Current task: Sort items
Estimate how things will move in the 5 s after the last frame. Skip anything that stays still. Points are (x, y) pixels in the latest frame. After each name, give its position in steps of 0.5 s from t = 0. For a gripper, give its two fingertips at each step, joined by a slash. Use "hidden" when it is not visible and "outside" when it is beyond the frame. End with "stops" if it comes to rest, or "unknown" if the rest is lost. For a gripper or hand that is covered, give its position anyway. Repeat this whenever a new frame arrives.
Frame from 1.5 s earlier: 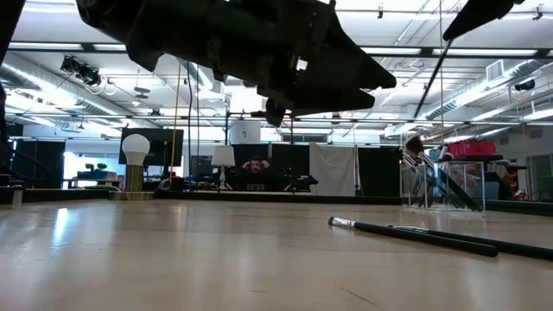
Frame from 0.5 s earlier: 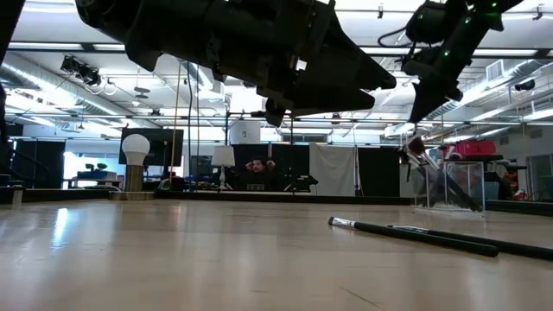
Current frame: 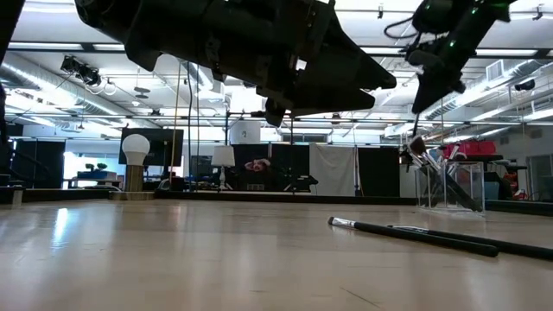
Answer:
thin black makeup brush: (418, 114) (415, 136) (411, 158) (413, 167) (417, 173) (420, 179) stops
clear acrylic brush holder: (450, 187) (444, 187) (438, 187) stops
robot's left gripper: (375, 104)/(393, 86) (375, 104)/(393, 86) (375, 104)/(393, 86) (375, 104)/(393, 86) (375, 104)/(393, 86) (375, 104)/(393, 86) (374, 103)/(393, 85) (365, 121)/(383, 107) (357, 127)/(374, 115) (357, 125)/(377, 106) (344, 110)/(367, 86)
robot's right gripper: (415, 114)/(416, 114) (434, 111)/(434, 112) (403, 126)/(403, 126) (408, 139)/(409, 139) (412, 143)/(419, 145) (415, 101)/(427, 103) (420, 32)/(419, 46) (457, 28)/(438, 48) (494, 208)/(476, 209) (481, 238)/(443, 232) (476, 261)/(452, 250)

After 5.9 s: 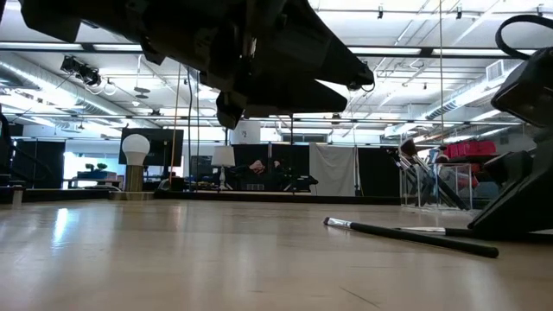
thin black makeup brush: (480, 234) hidden hidden hidden hidden hidden hidden hidden (475, 98) (472, 107) (464, 87)
robot's left gripper: (345, 105)/(368, 81) (350, 96)/(372, 70) outside outside outside outside outside outside outside (418, 22)/(419, 20) (411, 33)/(424, 15)
robot's right gripper: (490, 256)/(489, 256) (483, 179)/(483, 180) outside outside outside outside outside outside outside/(464, 32) (417, 66)/(400, 86) (410, 57)/(408, 59)

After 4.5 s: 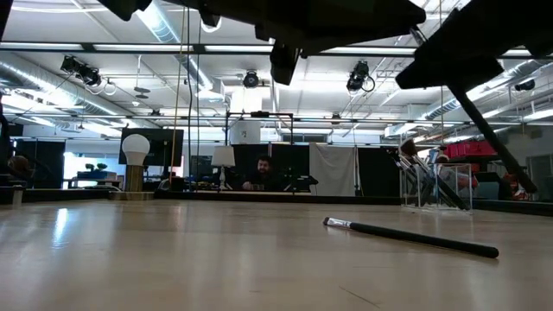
thin black makeup brush: (472, 107) (464, 87) (433, 73) (430, 112) (427, 152) (425, 178) (425, 180) (425, 180) hidden hidden hidden
robot's left gripper: (418, 22)/(419, 20) (411, 33)/(424, 15) (400, 56)/(424, 26) (398, 59)/(422, 31) (398, 61)/(421, 33) (398, 61)/(421, 33) (396, 64)/(419, 37) (319, 110)/(336, 96) (291, 139)/(306, 133) (294, 138)/(310, 131) (294, 137)/(311, 131)
robot's right gripper: (417, 66)/(400, 86) (410, 57)/(408, 59) (414, 49)/(415, 49) (408, 106)/(409, 106) (410, 131)/(411, 132) (409, 143)/(414, 144) (385, 66)/(386, 71) (429, 14)/(428, 15) (352, 169)/(352, 173) (355, 232)/(357, 227) (386, 261)/(385, 259)

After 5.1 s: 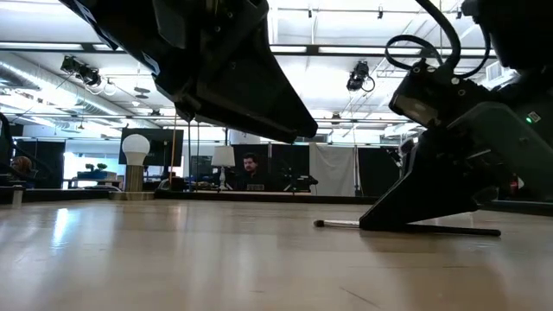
black makeup brush with silver ferrule: (407, 228) (480, 189) hidden hidden hidden hidden (504, 107) (474, 99) (444, 91) (426, 101) (426, 137)
robot's left gripper: (294, 138)/(311, 131) (302, 132)/(318, 124) outside outside outside outside (460, 1)/outside (453, 29)/(457, 25) (398, 24)/outside (375, 72)/(400, 50) (377, 83)/(401, 64)
robot's right gripper: (387, 261)/(386, 260) (435, 207)/(434, 206) outside outside outside outside outside/(455, 38) (456, 61)/(441, 73) (416, 74)/(416, 75) (417, 78)/(418, 79) (414, 119)/(415, 120)

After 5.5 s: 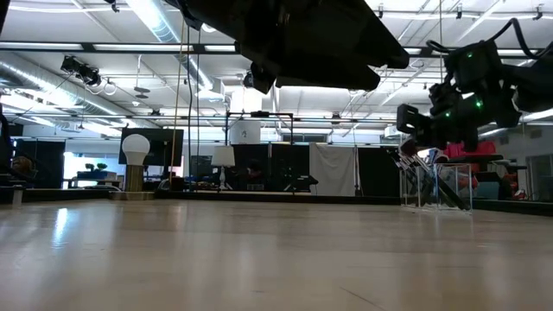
robot's left gripper: (377, 83)/(402, 63) (380, 77)/(406, 56) (382, 75)/(408, 52) (382, 73)/(408, 48) (366, 65)/(379, 53) (280, 27)/(281, 25) (196, 22)/(196, 21) (151, 33)/(150, 33) (139, 58)/(139, 58) (141, 70)/(141, 70) (147, 79)/(147, 79)
robot's right gripper: (407, 141)/(409, 142) (401, 142)/(411, 144) (381, 82)/(387, 85) (418, 32)/(417, 34) (486, 32)/(485, 32) (448, 48)/(448, 48) (436, 96)/(436, 96) stops

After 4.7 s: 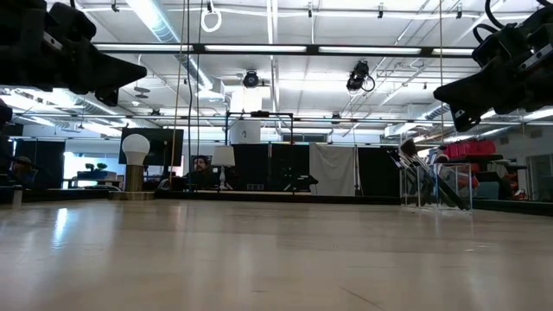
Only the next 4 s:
robot's right gripper: (437, 95)/(435, 97) (437, 95)/(435, 97) (438, 93)/(436, 95) (435, 81)/(433, 83) stops

